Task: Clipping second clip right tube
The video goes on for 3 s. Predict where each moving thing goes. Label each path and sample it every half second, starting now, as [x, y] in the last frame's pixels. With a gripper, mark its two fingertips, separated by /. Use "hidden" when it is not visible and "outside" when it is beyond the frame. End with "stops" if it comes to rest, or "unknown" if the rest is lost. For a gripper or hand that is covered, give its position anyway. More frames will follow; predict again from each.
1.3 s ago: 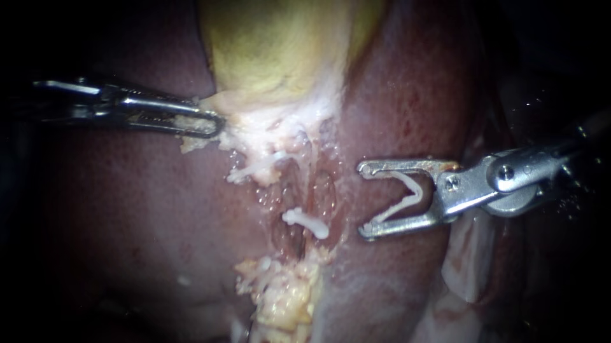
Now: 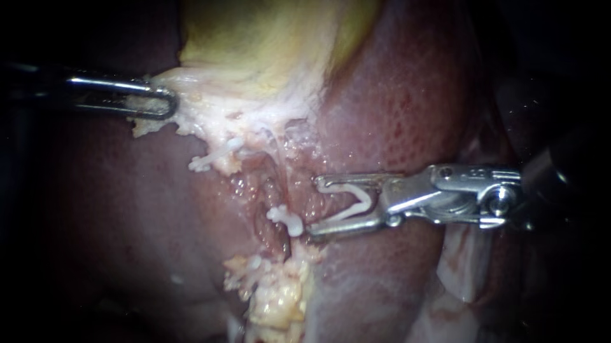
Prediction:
white surgical clip: [343, 204] [306, 198] [290, 207] [285, 229] [284, 232] stops
right gripper: [316, 182]/[307, 232] [283, 179]/[270, 222] [264, 190]/[255, 232] [257, 212]/[251, 256] [252, 222]/[249, 255] [249, 230]/[249, 252] [251, 234]/[251, 248]

